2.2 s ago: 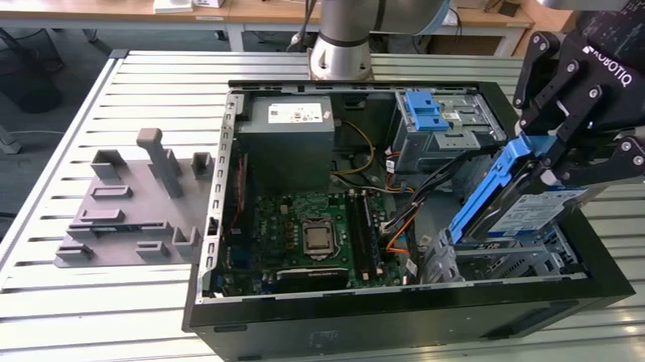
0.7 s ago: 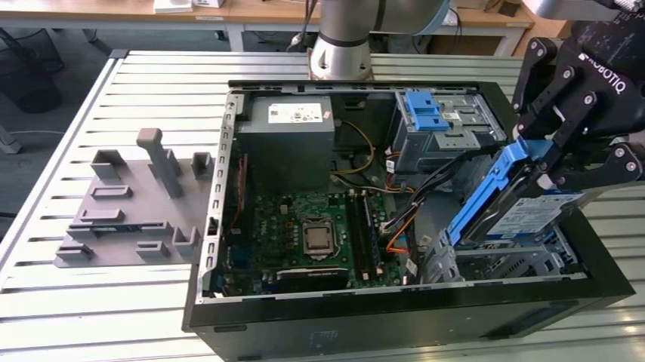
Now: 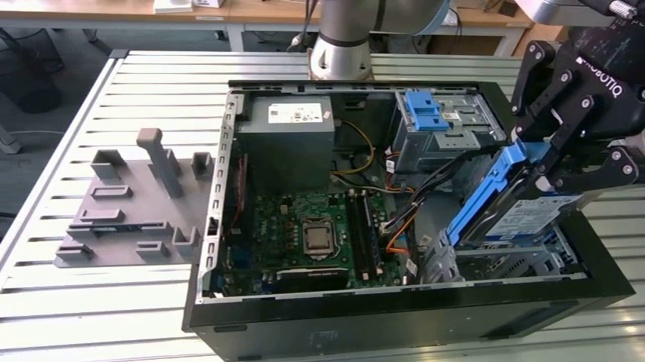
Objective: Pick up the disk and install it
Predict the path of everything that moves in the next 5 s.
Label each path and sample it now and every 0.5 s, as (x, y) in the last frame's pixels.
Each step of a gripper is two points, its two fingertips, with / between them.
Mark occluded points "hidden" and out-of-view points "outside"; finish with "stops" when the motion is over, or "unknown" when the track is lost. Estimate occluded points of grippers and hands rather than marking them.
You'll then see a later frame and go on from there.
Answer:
hard disk in blue caddy: (534, 197) (533, 199) (530, 202) (529, 204) (528, 205) (527, 207) (525, 209) (523, 211) (521, 213) stops
gripper: (510, 168)/(523, 193) (508, 170)/(521, 195) (506, 174)/(518, 198) (505, 175)/(517, 200) (504, 176)/(516, 200) (503, 178)/(515, 202) (501, 181)/(512, 205) (500, 183)/(511, 207) (498, 184)/(509, 208) stops

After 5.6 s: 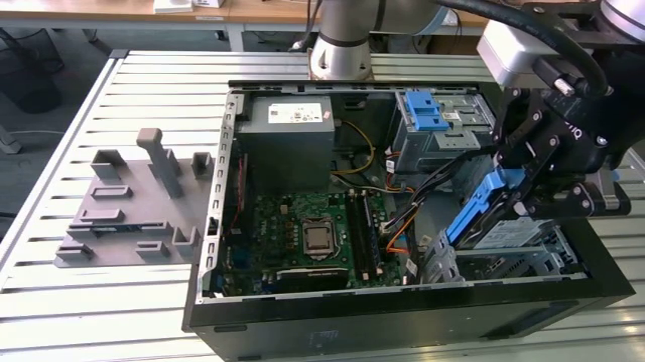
hard disk in blue caddy: (516, 219) (514, 221) (513, 223) (511, 225) (508, 228) (506, 230) (503, 233) (500, 236) (498, 238) (496, 240) (490, 246)
gripper: (494, 190)/(505, 214) (492, 193)/(503, 216) (491, 195)/(501, 218) (489, 197)/(499, 221) (487, 200)/(497, 223) (485, 203)/(495, 226) (483, 205)/(493, 228) (482, 207)/(491, 230) (480, 210)/(489, 233) stops

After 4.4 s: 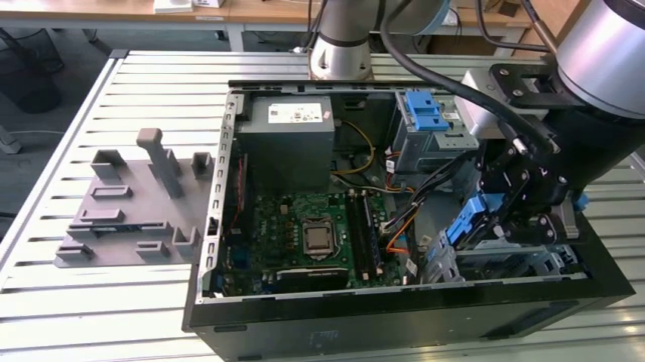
hard disk in blue caddy: (497, 239) (492, 245) (486, 251) (481, 256) stops
gripper: (478, 212)/(487, 234) (478, 212)/(487, 235) (478, 212)/(487, 235) (478, 211)/(488, 237) (477, 210)/(488, 238) (478, 215)/(486, 234) (481, 222)/(483, 226) stops

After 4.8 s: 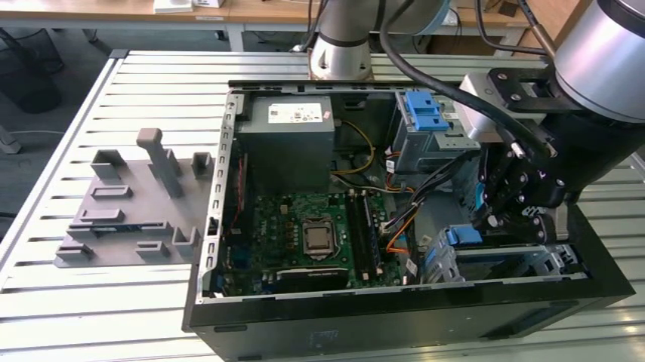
gripper: (482, 224)/(482, 224) (490, 224)/(490, 224) (507, 223)/(507, 223) (524, 222)/(525, 222) (526, 220)/(527, 220) (528, 214)/(528, 215) (531, 208)/(531, 208) (530, 200)/(530, 201) (528, 193)/(528, 193) stops

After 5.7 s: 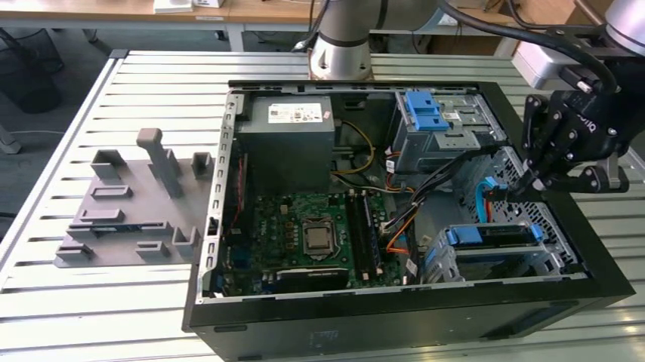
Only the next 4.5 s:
gripper: (525, 192)/(525, 192) (521, 188)/(524, 194) (518, 186)/(523, 195) (516, 184)/(522, 194) (515, 184)/(520, 194) (514, 185)/(520, 196) (514, 188)/(520, 198) stops

